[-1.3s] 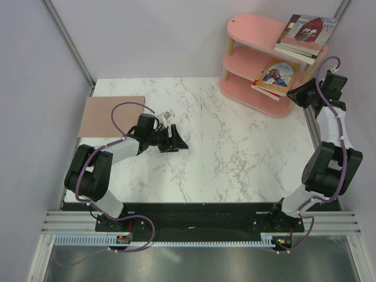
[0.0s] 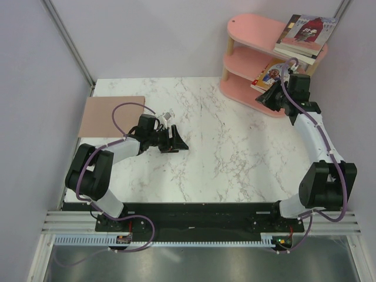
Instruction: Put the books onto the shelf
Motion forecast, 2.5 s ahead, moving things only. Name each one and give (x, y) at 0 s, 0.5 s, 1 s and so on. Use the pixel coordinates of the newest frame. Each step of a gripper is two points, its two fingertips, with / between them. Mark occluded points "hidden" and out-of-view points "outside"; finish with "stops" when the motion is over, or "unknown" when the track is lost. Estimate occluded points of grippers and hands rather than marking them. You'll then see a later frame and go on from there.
robot's left gripper: (179, 150)/(188, 148) (179, 151)/(188, 148) (179, 151)/(188, 148) (178, 152)/(188, 149) (176, 130)/(188, 129) (154, 123)/(172, 123)
robot's right gripper: (258, 99)/(259, 100) (262, 101)/(264, 102) (266, 96)/(268, 98) (264, 96)/(268, 98) (252, 118)/(264, 123) (263, 126)/(282, 133)

